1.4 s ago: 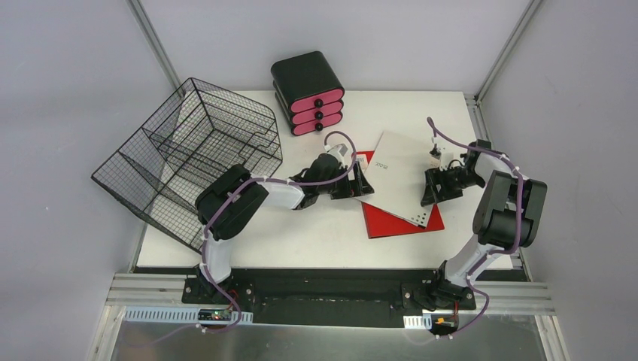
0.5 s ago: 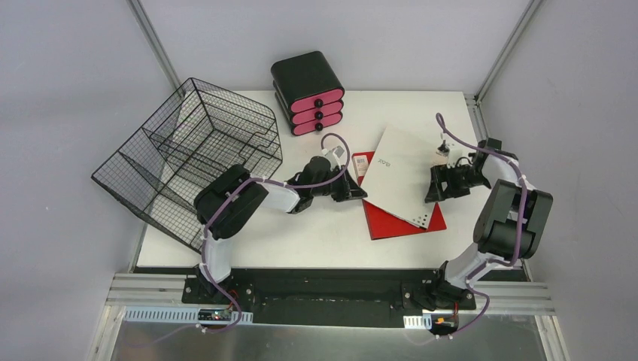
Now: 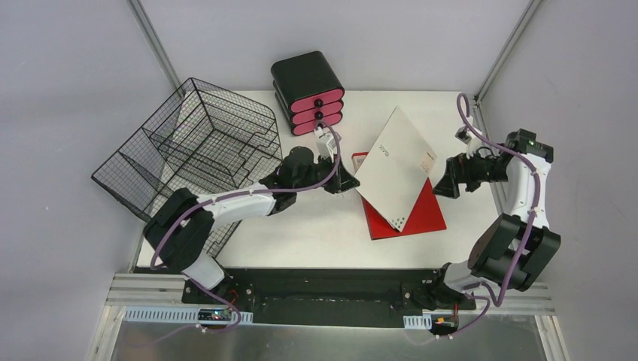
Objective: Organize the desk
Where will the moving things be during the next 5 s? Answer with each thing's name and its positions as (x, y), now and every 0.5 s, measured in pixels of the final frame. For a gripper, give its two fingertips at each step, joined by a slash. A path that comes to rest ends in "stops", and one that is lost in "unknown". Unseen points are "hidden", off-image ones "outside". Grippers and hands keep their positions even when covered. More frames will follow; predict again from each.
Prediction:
white folder: (397, 170) (391, 172) (386, 174) (383, 175) (379, 180) (373, 182) (362, 187) (358, 191) (331, 189) (304, 186) (289, 194)
red folder: (399, 193) (395, 194) (391, 194) (390, 193) (394, 183) (394, 176) stops
robot's left gripper: (359, 182)/(360, 182) (342, 180)/(342, 180) (332, 187)/(333, 188) (329, 191)/(329, 191) (321, 189)/(324, 194) (312, 166)/(329, 195) (355, 164)/(360, 195) (367, 180)/(367, 181) (346, 179)/(346, 180) (305, 172)/(305, 173) (273, 187)/(273, 188)
robot's right gripper: (433, 191)/(449, 181) (427, 171)/(439, 151) (423, 159)/(431, 136) (413, 159)/(414, 136) (410, 163)/(410, 163) (404, 171)/(404, 171) (390, 178)/(390, 178) (389, 179)/(389, 179) (392, 188)/(391, 153) (396, 181)/(401, 145) (381, 203)/(378, 173)

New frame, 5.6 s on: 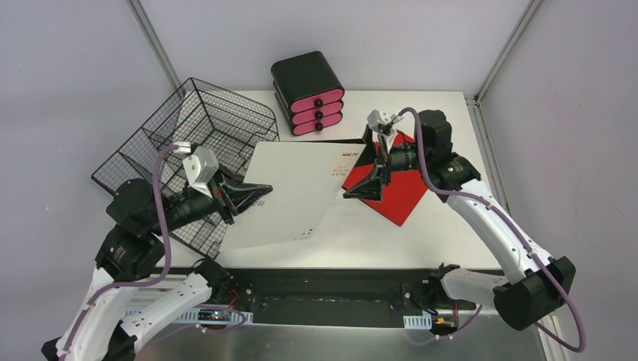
white folder: (290, 192) (293, 190) (294, 192) (312, 221) (324, 225) (324, 218) (322, 210) (318, 203) (325, 199) (326, 200) (335, 191)
black wire file rack: (191, 165) (191, 165) (191, 165) (191, 165) (191, 165) (191, 165) (191, 165) (191, 165) (191, 165) (191, 165) (211, 165)
robot's left gripper: (272, 183)/(273, 184) (273, 176)/(273, 177) (247, 163)/(249, 164) (244, 165)/(264, 177) (271, 176)/(290, 193) (277, 179)/(294, 198) (270, 169)/(290, 188) (223, 151)/(256, 157) (196, 164)/(225, 151) (209, 160)/(217, 154) (228, 161)/(230, 159)
robot's right gripper: (342, 194)/(339, 167) (326, 187)/(322, 171) (323, 188)/(319, 174) (321, 193)/(319, 182) (329, 180)/(329, 176) (335, 199)/(334, 193) (338, 205)/(337, 202) (336, 179)/(336, 176) (342, 173)/(343, 170) (345, 175)/(345, 172) (356, 168)/(357, 165)

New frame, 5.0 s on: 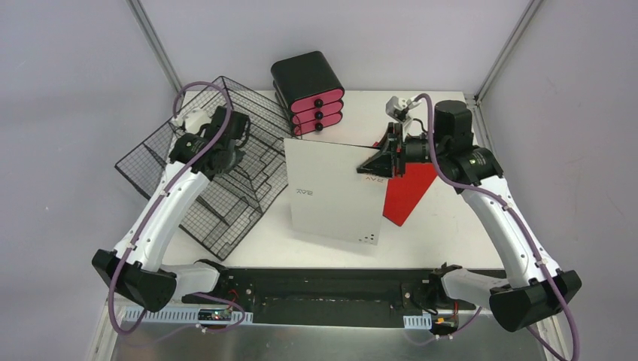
white folder: (336, 190) (350, 185) (349, 197) (326, 210) (289, 199) (256, 178) (242, 160) (238, 161) (227, 166) (215, 165) (215, 175)
black wire file rack: (212, 165) (243, 163) (256, 163) stops
robot's left gripper: (230, 161)/(233, 159) (265, 159)/(268, 157) (257, 154)/(282, 140) (215, 134)/(248, 137) (182, 122)/(216, 128) (154, 123)/(187, 123) (159, 127)/(192, 128) (162, 128)/(193, 129) (166, 137)/(197, 139) (171, 146)/(200, 149) (179, 163)/(208, 168)
robot's right gripper: (357, 168)/(358, 164) (379, 159)/(380, 156) (380, 173)/(380, 170) (354, 190)/(353, 186) (307, 165)/(307, 162) (256, 151)/(258, 148) (249, 139)/(251, 135) (247, 134)/(249, 130) (223, 160)/(225, 157) (212, 152)/(215, 149) (205, 177)/(226, 151)

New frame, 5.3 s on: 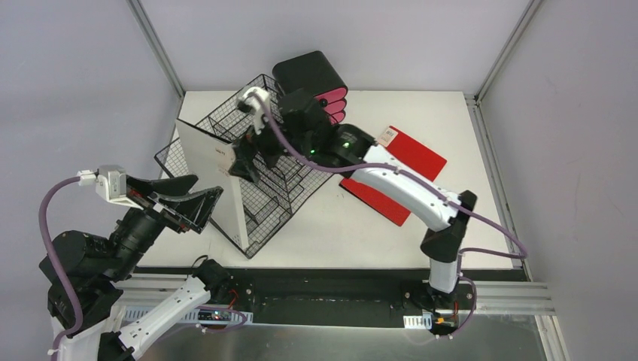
white folder: (214, 182) (214, 182) (214, 182) (212, 180) (209, 178) (204, 176) (198, 173) (196, 169) (196, 165) (198, 166) (201, 168)
robot's left gripper: (196, 174)/(222, 186) (216, 170)/(246, 173) (214, 149)/(251, 142) (214, 150)/(242, 145) (211, 152)/(217, 151) (182, 152)/(189, 150) (190, 155)/(197, 154) (193, 148)/(199, 147) (198, 152)/(204, 152) (199, 157)/(206, 156) (200, 160)/(210, 159)
robot's right gripper: (230, 170)/(248, 143) (326, 175)/(338, 149) (361, 190)/(373, 172) stops

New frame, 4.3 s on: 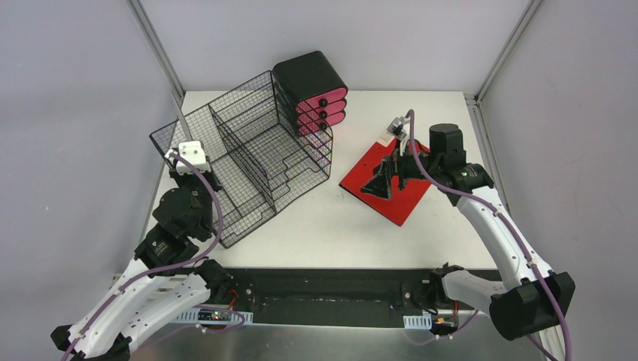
robot's left gripper: (199, 154)/(205, 154) (202, 159)/(208, 158) (197, 155)/(220, 152) (224, 158)/(257, 169) (319, 179)/(338, 197) (368, 172)/(389, 198) (373, 155)/(395, 167) (362, 153)/(385, 163) (356, 155)/(379, 164) (359, 159)/(381, 166) (357, 162)/(379, 169)
robot's right gripper: (361, 188)/(372, 172) (361, 188)/(372, 172) (361, 189)/(373, 172) (370, 184)/(381, 169) (386, 167)/(400, 162) (422, 150)/(435, 159) (426, 157)/(438, 172) (427, 164)/(439, 181) (428, 171)/(439, 190) (424, 171)/(434, 190) (423, 170)/(433, 189)

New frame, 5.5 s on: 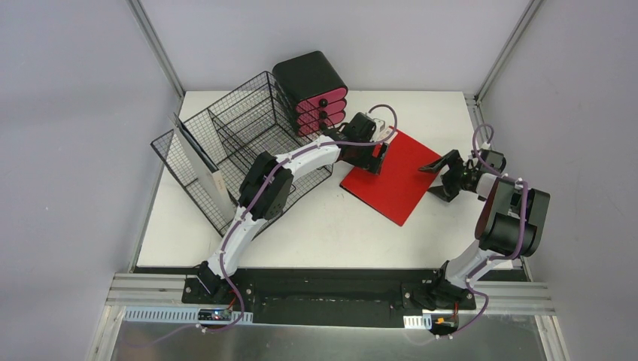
red folder: (394, 176) (395, 176) (397, 176) (408, 169) (403, 170) (372, 183) (371, 183) (371, 183) (373, 183) (376, 182) (379, 182)
robot's left gripper: (360, 164)/(381, 173) (360, 168)/(380, 177) (364, 167)/(385, 172) (377, 161)/(396, 162) (409, 157)/(422, 158) (403, 182)/(420, 187) (358, 181)/(382, 196) (330, 200)/(355, 208) (336, 202)/(360, 205) (347, 206)/(372, 207) (348, 206)/(372, 202)
robot's right gripper: (419, 169)/(428, 188) (419, 169)/(428, 187) (420, 168)/(429, 186) (426, 166)/(437, 183) (422, 165)/(430, 184) (416, 167)/(423, 186) (411, 169)/(420, 185) (407, 171)/(416, 186) (405, 171)/(415, 185) (405, 176)/(418, 187) (408, 180)/(423, 188)

